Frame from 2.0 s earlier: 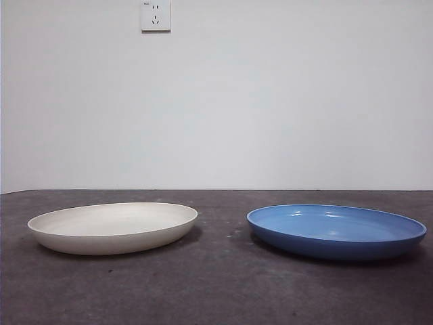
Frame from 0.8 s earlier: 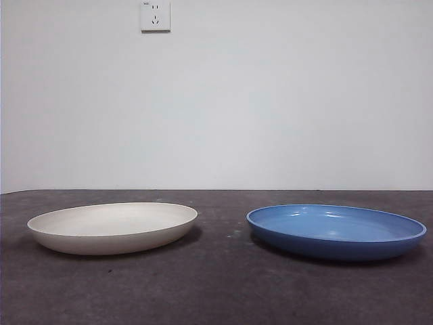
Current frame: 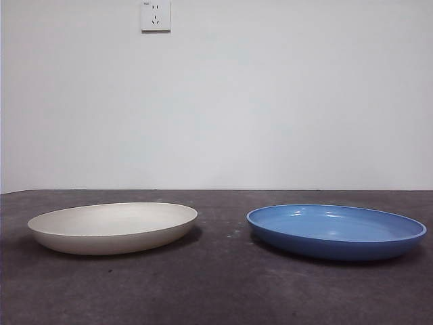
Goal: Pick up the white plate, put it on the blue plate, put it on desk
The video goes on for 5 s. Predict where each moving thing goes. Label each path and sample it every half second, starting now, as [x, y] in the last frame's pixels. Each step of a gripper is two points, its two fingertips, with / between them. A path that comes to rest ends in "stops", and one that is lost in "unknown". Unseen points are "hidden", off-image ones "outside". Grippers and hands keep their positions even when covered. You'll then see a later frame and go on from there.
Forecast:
white plate: [112, 228] [112, 228] [112, 228] [112, 228] [112, 228] [112, 228] [112, 228] [111, 227] [136, 198] [225, 141] [288, 165]
left gripper: outside [0, 82]/[8, 50] [2, 112]/[41, 87] [10, 168]/[64, 152] [23, 205]/[75, 196] [24, 221]/[68, 218] [27, 229]/[53, 229] [35, 215]/[53, 222] [66, 172]/[76, 178] [152, 128]/[161, 130] [211, 150]/[218, 152]

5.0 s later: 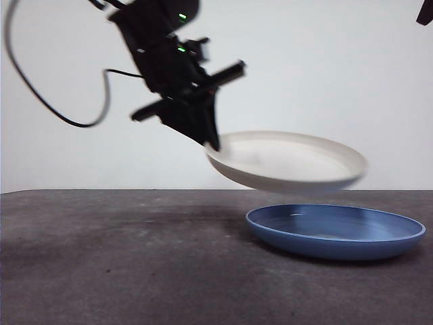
white plate: [286, 163] [323, 205] [333, 219] stops
left gripper: [210, 149]/[217, 150] [241, 188]/[249, 189] [245, 201]/[271, 196] [233, 186]/[276, 178] [204, 125]/[244, 112] [146, 51]/[183, 27] [134, 61]/[160, 8] [129, 66]/[150, 0] stops
right gripper: [421, 24]/[432, 48] [424, 15]/[432, 39] [424, 13]/[432, 37] [424, 13]/[432, 37] [425, 14]/[432, 38] [429, 21]/[432, 45] [431, 22]/[432, 47] outside [405, 169]/[432, 179] [391, 214]/[432, 221] [395, 228]/[420, 228]

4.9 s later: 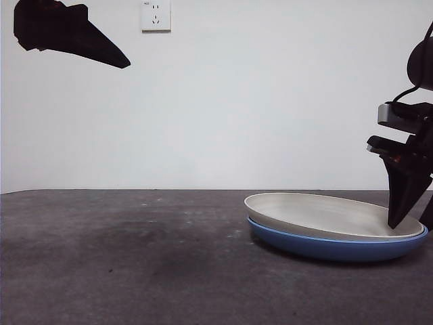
white plate: [334, 221] [334, 221] [333, 211] [301, 177] [251, 177] [221, 206] [218, 215] stops
blue plate: [337, 234] [337, 233] [338, 221] [305, 188] [254, 187] [225, 216] [221, 225] stops
right gripper: [392, 227]/[421, 227] [403, 229]/[417, 228] [400, 197]/[411, 197] [370, 171]/[379, 170] [318, 174]/[327, 174] [289, 202]/[298, 202] [278, 211]/[300, 218] [281, 184]/[313, 195] [309, 107]/[341, 123] [346, 31]/[376, 55] [364, 0]/[391, 25]

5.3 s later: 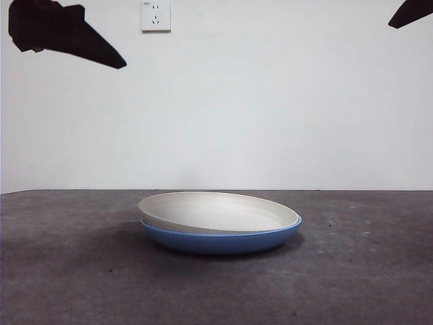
left gripper: [124, 66]/[145, 0] [133, 41]/[140, 23] [135, 36]/[139, 28] outside outside outside outside outside outside outside outside
right gripper: [364, 0]/[391, 26] [378, 3]/[387, 12] [382, 3]/[386, 9] stops

